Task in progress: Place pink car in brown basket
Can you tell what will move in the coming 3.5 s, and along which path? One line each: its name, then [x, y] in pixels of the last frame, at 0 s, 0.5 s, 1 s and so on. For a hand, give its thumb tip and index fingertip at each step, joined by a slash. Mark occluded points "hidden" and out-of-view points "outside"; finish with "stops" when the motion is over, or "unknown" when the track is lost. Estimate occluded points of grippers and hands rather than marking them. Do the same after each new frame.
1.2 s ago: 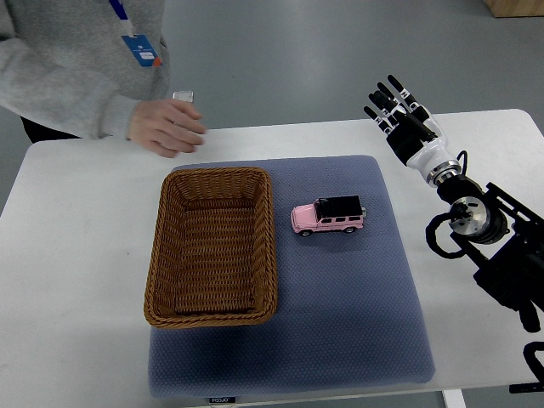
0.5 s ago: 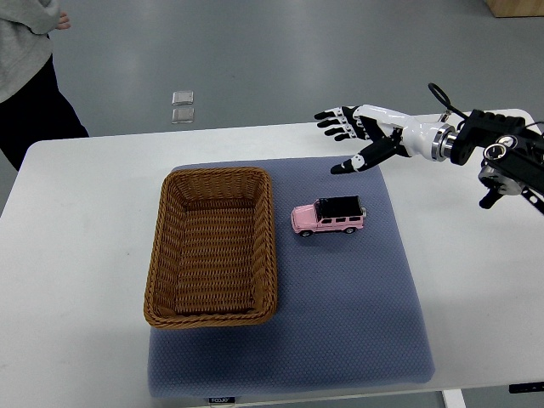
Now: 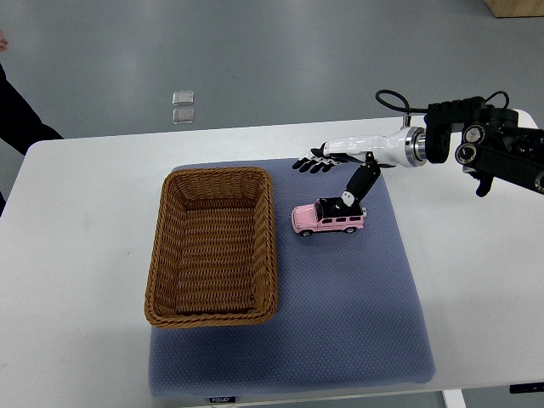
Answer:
pink toy car: [328, 216] [328, 216] [329, 216] [333, 196] [308, 169] [247, 194] [218, 232] [220, 240]
right robot hand: [342, 205]/[294, 167] [345, 229]/[309, 185] [352, 230]/[324, 192] [357, 206]/[335, 174] [335, 176]/[312, 144] [274, 197]/[250, 165] [242, 221]/[221, 186] [254, 182]/[233, 133]

